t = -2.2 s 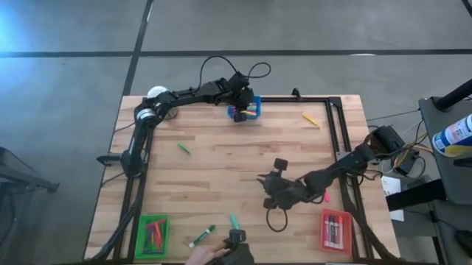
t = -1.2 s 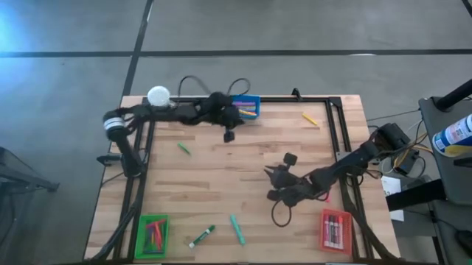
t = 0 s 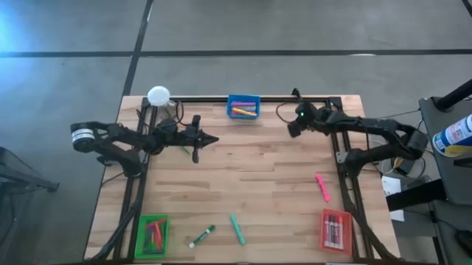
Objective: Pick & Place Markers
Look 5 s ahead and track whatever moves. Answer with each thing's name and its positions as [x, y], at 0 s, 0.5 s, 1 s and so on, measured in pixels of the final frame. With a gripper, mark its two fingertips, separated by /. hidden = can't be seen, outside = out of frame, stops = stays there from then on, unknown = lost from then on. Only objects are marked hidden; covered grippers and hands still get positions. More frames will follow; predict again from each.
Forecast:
yellow crayon: hidden hidden [310, 119] [310, 119] [310, 119] [310, 119] hidden hidden hidden [259, 144] [243, 158]
robot's left gripper: [218, 139]/[218, 139] [218, 139]/[218, 139] [218, 140]/[218, 140] [218, 140]/[218, 140] [218, 140]/[218, 140] [218, 140]/[218, 140] [218, 140]/[218, 140] [218, 140]/[218, 140] [218, 140]/[218, 140] [223, 143]/[223, 147] [233, 152]/[232, 158]
robot's right gripper: [298, 122]/[302, 120] [306, 116]/[312, 114] [305, 118]/[309, 116] [306, 120]/[310, 118] [305, 120]/[310, 118] [304, 121]/[309, 119] [297, 125]/[301, 124] [298, 128]/[301, 127] [288, 132]/[289, 131] [259, 148]/[259, 147] [241, 162]/[241, 160]

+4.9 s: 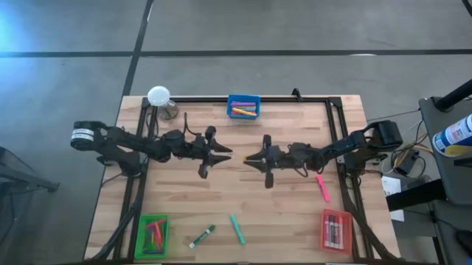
yellow crayon: [245, 158] [235, 158] [234, 158] [235, 156] hidden hidden hidden [152, 241] stops
robot's left gripper: [231, 150]/[230, 156] [234, 153]/[233, 159] [234, 155]/[234, 157] [232, 152]/[232, 153] [211, 178]/[211, 179] [178, 214]/[179, 215] [163, 232]/[164, 233] [154, 230]/[156, 235] [171, 217]/[172, 222] [188, 217]/[189, 222] [196, 224]/[197, 230]
robot's right gripper: [245, 161]/[245, 159] [234, 162]/[234, 160] [233, 162]/[233, 160] [235, 167]/[235, 161] [240, 170]/[240, 167] [245, 172]/[245, 171] [245, 174]/[245, 173] [245, 174]/[245, 173] [246, 177]/[246, 176] [251, 190]/[251, 189] [251, 191]/[251, 190]

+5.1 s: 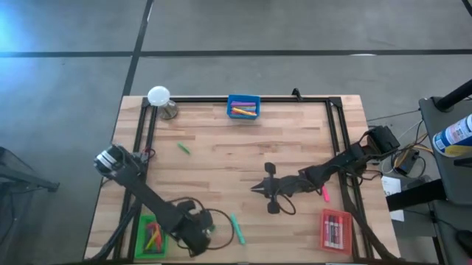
green and white dry-erase marker: [202, 236] hidden hidden hidden hidden [222, 171] [221, 150] [221, 134] [221, 134] [222, 136] [233, 144]
robot's left gripper: [198, 227]/[199, 233] [205, 229]/[207, 234] [201, 227]/[203, 233] [200, 219]/[200, 221] [220, 202]/[220, 205] [224, 169]/[223, 171] [223, 150]/[223, 152] [221, 130]/[221, 133] [221, 130]/[221, 132] [222, 132]/[222, 134] [222, 133]/[222, 138]
robot's right gripper: [251, 191]/[251, 190] [251, 191]/[251, 190] [252, 191]/[252, 190] [252, 190]/[252, 189] [259, 181]/[260, 180] [251, 177]/[251, 173] [236, 163]/[238, 156] [234, 144]/[236, 136] [222, 143]/[224, 135] [219, 140]/[220, 135] [225, 146]/[226, 144]

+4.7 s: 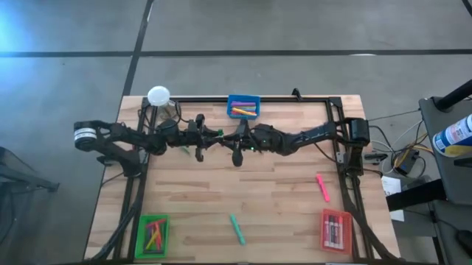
green and white dry-erase marker: [222, 137] [240, 148] [282, 179] hidden hidden hidden hidden hidden [331, 232] stops
pink highlighter: [322, 188] [322, 188] [322, 188] [322, 188] [322, 188] [322, 188] [322, 188] hidden hidden [322, 188] [314, 182]
robot's right gripper: [219, 142]/[219, 140] [237, 150]/[238, 148] [280, 184]/[282, 182] [320, 223]/[323, 222] [337, 231]/[340, 230] [334, 236]/[338, 234] [346, 221]/[356, 217] [325, 189]/[325, 188] [330, 191]/[331, 190] [322, 190]/[326, 187] [315, 191]/[318, 190]

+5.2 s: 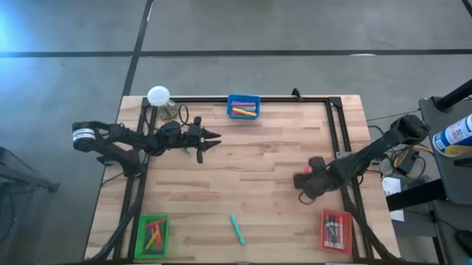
pink highlighter: [310, 178] [302, 162] [294, 145] [287, 139] [276, 129] [270, 120] [268, 117] [269, 117] [270, 119] [268, 121] [263, 118]
robot's right gripper: [307, 183]/[309, 183] [305, 155]/[307, 157] [290, 140]/[292, 141] [287, 140]/[289, 143] [280, 132]/[284, 131] [270, 120]/[271, 119] [272, 116]/[273, 111] [270, 120]/[270, 114] [270, 122]/[269, 118] stops

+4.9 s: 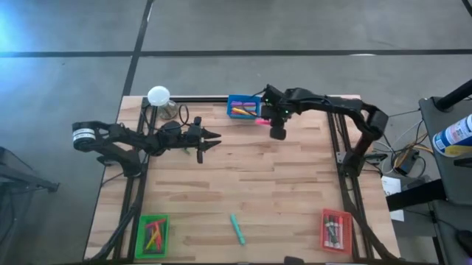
pink highlighter: [268, 122] [243, 101] [244, 104] stops
robot's right gripper: [272, 126]/[272, 123] [247, 105]/[248, 103] [246, 107]/[247, 105] [246, 108]/[247, 103] [245, 109]/[245, 109] [250, 118]/[250, 118] [267, 124]/[267, 124] [269, 127]/[270, 127] stops

